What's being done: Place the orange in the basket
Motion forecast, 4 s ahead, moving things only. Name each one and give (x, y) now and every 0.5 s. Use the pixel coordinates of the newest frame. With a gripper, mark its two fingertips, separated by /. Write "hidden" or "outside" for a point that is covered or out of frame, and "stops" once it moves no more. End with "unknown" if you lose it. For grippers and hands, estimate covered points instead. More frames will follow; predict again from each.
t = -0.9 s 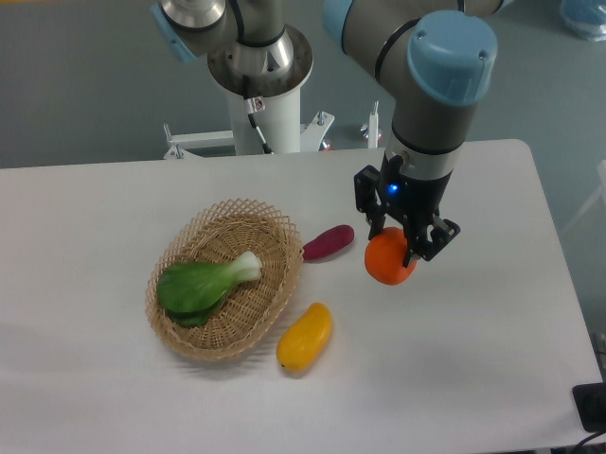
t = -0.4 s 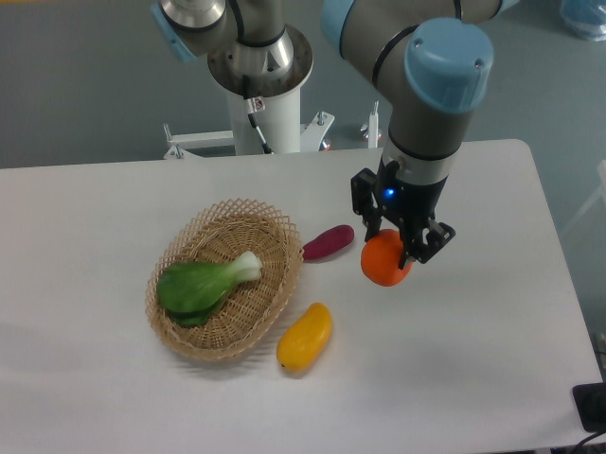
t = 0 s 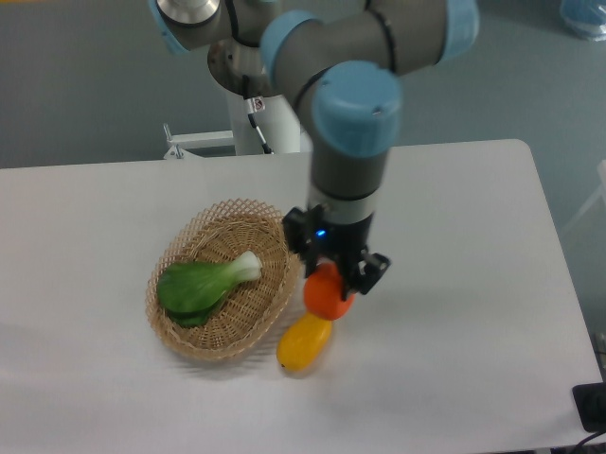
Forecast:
orange: (329, 292) (241, 298) (219, 267) (222, 285) (224, 303) (224, 317) (223, 323) stops
gripper: (358, 287)/(327, 266) (254, 300)/(223, 284) (225, 272)/(206, 248) (242, 283)/(223, 261) (238, 309)/(215, 290) (228, 315)/(204, 294) (234, 321)/(197, 289) (256, 323)/(211, 293) (309, 298)/(258, 267)

